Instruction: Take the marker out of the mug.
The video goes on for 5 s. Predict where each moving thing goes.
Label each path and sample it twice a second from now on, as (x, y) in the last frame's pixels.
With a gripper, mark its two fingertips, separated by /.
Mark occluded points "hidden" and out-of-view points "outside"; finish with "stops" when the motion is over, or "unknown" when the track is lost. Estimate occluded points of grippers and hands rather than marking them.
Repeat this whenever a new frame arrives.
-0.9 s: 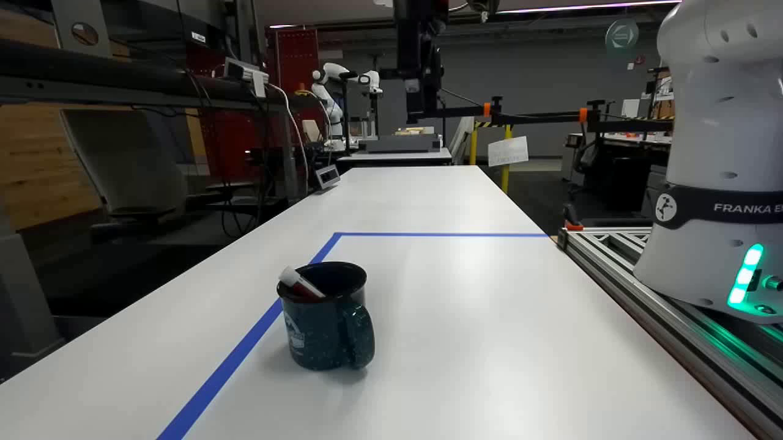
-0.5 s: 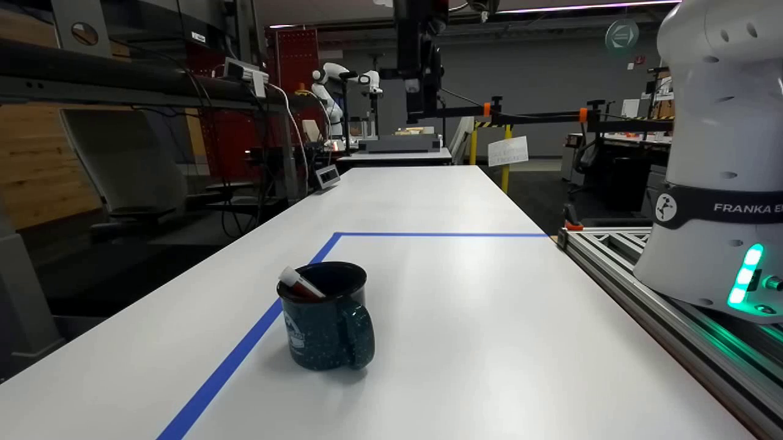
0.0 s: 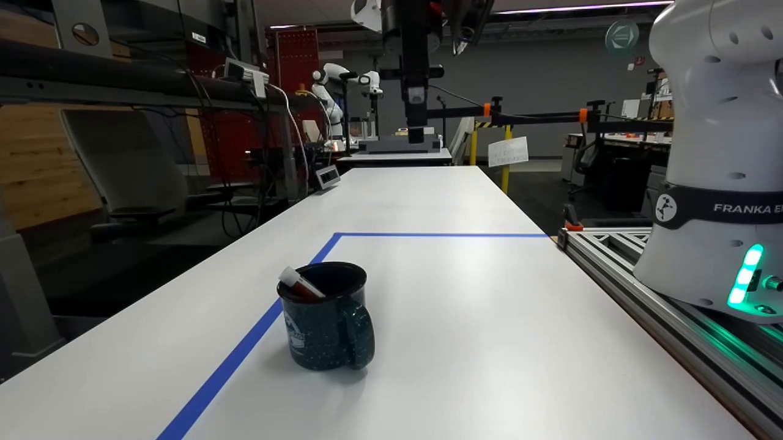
gripper: (416, 144)/(419, 130) (391, 203)/(416, 207) (359, 225)/(383, 241) (355, 225)/(380, 243) (324, 222)/(344, 246) (303, 249)/(311, 278) (286, 255)/(288, 280) (290, 270)/(291, 293) (304, 251)/(303, 271) (303, 259)/(303, 277) (306, 270)/(307, 283)

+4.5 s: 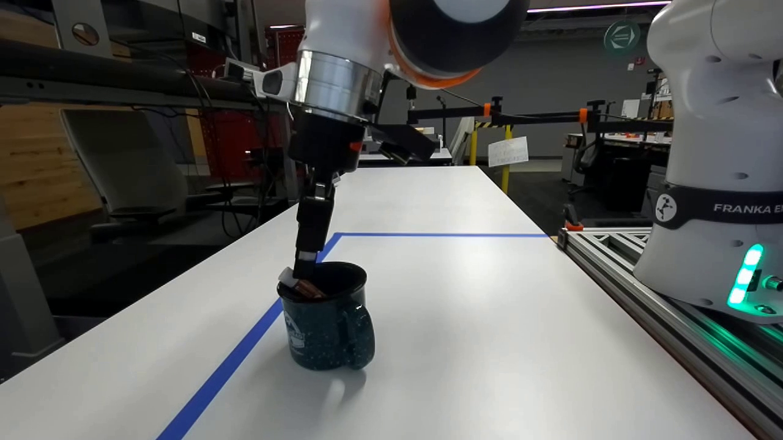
red and white marker: (317, 297) (316, 298) (316, 298) (290, 300) (280, 254) (316, 217) (359, 228) (385, 259) (380, 272) stops
dark green speckled mug: (324, 317) (324, 317) (323, 317) (310, 322) (305, 323) (307, 318) stops
gripper: (303, 259)/(303, 277) (307, 270)/(308, 284) (311, 283)/(313, 294) (290, 295)/(292, 304) (267, 246)/(268, 253) (304, 196)/(305, 200) (356, 214)/(357, 218) (377, 249)/(378, 253) (369, 265)/(371, 270) (339, 246)/(342, 265) (354, 213)/(349, 229)

